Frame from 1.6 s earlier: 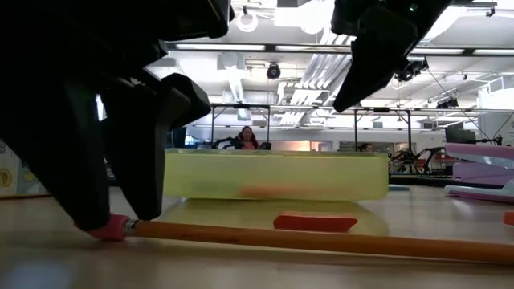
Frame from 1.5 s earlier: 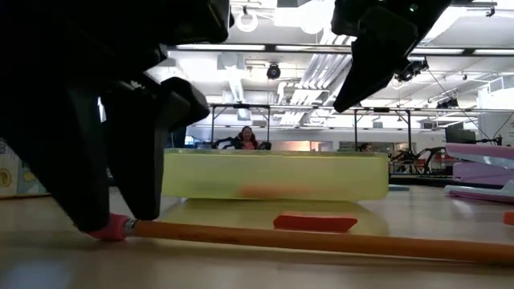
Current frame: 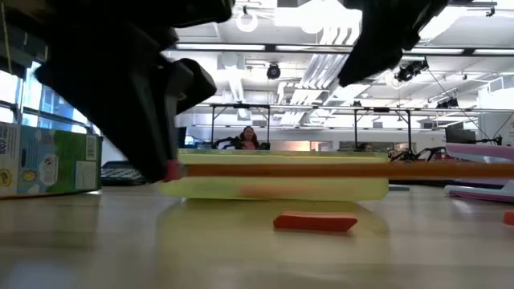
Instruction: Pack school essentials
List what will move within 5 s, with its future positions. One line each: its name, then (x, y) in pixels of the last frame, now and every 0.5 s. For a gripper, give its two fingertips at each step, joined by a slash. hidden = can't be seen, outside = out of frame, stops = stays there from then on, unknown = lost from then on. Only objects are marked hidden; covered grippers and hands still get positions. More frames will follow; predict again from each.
orange pencil with pink eraser cap: (341, 170) (324, 117) (283, 129) (271, 145) (268, 155) (269, 182) (269, 189) stops
robot's left gripper: (192, 191)/(189, 191) (222, 139)/(221, 140) (208, 126)/(208, 126) (206, 150)/(206, 150) (200, 152)/(201, 152) (203, 151)/(205, 152) (193, 152)/(193, 152) (199, 109)/(196, 105) (160, 126)/(158, 125) (172, 97)/(170, 92) (181, 89)/(179, 84)
robot's right gripper: (340, 79)/(341, 85) (353, 38)/(353, 48) (366, 46)/(366, 56) (369, 50)/(370, 60) (377, 57)/(378, 67) (389, 58)/(389, 70) (435, 54)/(430, 69) (497, 118)/(481, 124) outside outside outside

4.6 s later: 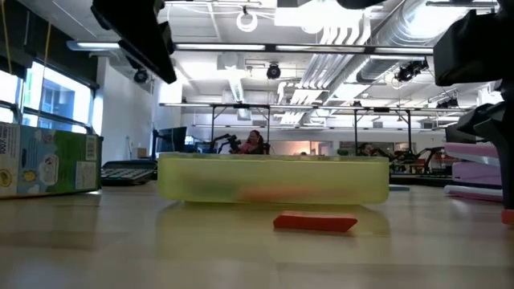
grey pencil with orange eraser cap: (508, 217) (505, 216) (510, 189) (437, 122) (363, 55) (306, 72) (280, 112) (282, 131) (272, 186) (269, 199) (269, 199)
robot's left gripper: (177, 91)/(176, 86) (181, 90)/(179, 84) (181, 90)/(179, 85) (180, 90)/(179, 85) (179, 91)/(177, 85) (164, 106)/(163, 105) (160, 107)/(159, 108) (160, 107)/(160, 108) (158, 109)/(156, 109) stops
robot's right gripper: outside outside outside (424, 57)/(420, 60) outside outside (237, 69)/(236, 70) (245, 98)/(244, 99) (247, 102)/(245, 105) (277, 43)/(273, 57) outside/(301, 8)

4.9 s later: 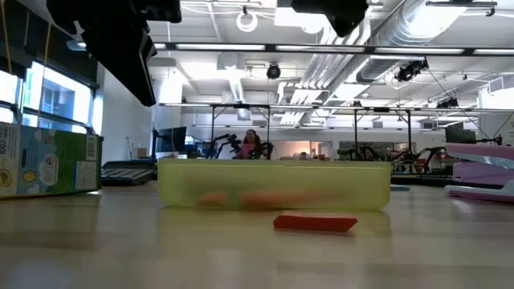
red wedge eraser: (315, 222) (315, 222) (315, 222) (315, 222) (315, 222) (314, 221) (312, 220) (310, 197) (309, 140) (308, 83) (318, 152)
robot's right gripper: outside/(296, 9) (345, 14)/(329, 41) (392, 125)/(361, 139) (351, 181)/(325, 185) (336, 218)/(318, 208) (343, 242)/(327, 226) (348, 241)/(343, 237) (352, 240)/(347, 237) (365, 169)/(357, 170) (318, 85)/(317, 86) (330, 150)/(329, 149)

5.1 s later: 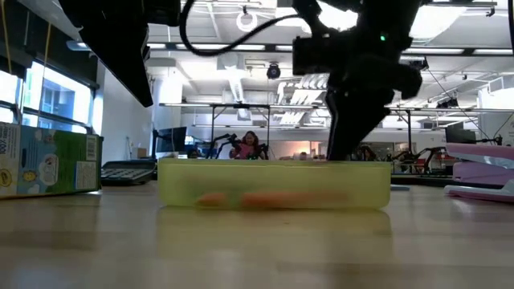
red wedge eraser: (320, 165) (322, 176) (324, 188) (325, 194) stops
robot's left gripper: (155, 110)/(155, 109) (155, 110)/(155, 109) (155, 110)/(155, 109) (155, 110)/(155, 110) (154, 110)/(155, 110) (153, 111)/(152, 110) (155, 110)/(154, 110) (188, 91)/(189, 88) (238, 41)/(241, 31) (249, 24)/(253, 13) (249, 24)/(253, 13)
robot's right gripper: (332, 162)/(331, 161) (332, 170)/(331, 169) (335, 172)/(333, 169) (340, 137)/(338, 137) (349, 73)/(353, 74) (364, 81)/(378, 85) (373, 96)/(393, 101) (386, 128)/(409, 132) (379, 129)/(400, 134) (375, 129)/(394, 132) (365, 138)/(390, 142)

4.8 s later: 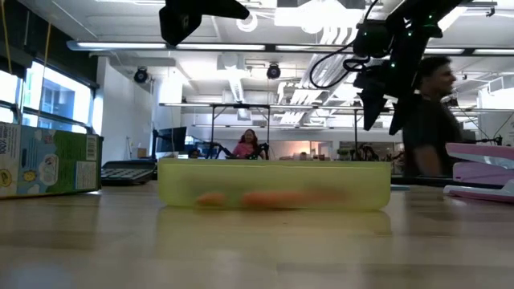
small patterned notepad: (384, 188) (384, 188) (384, 188) (384, 188) (383, 188) (383, 187) (381, 179) (366, 153) (345, 109) (324, 99) (318, 123)
robot's right gripper: (367, 130)/(391, 134) (366, 156)/(393, 158) (366, 172)/(397, 175) (364, 184)/(396, 188) (366, 192)/(398, 192) (371, 194)/(401, 192) (370, 189)/(396, 187) (353, 154)/(374, 159) (324, 89)/(330, 116) (326, 94)/(319, 120) (325, 137)/(309, 146)

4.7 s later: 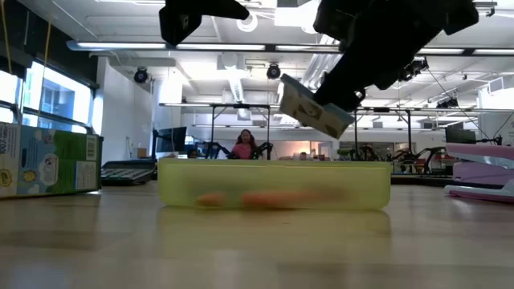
small patterned notepad: (316, 108) (320, 133) (324, 158) (328, 184) (329, 189) (330, 194) stops
robot's left gripper: (249, 25)/(253, 13) (249, 26)/(252, 14) (249, 25)/(253, 14) (249, 26)/(253, 14) (249, 26)/(253, 14) (249, 25)/(253, 13) (252, 20)/(256, 7) (253, 22)/(257, 10) (251, 25)/(254, 13) (231, 62)/(244, 44) (217, 94)/(229, 76)
robot's right gripper: (317, 102)/(304, 123) (327, 138)/(308, 146) (328, 152)/(311, 152) (334, 154)/(311, 155) (331, 148)/(313, 143) (336, 84)/(324, 89) (356, 95)/(345, 91) (359, 99)/(349, 94) stops

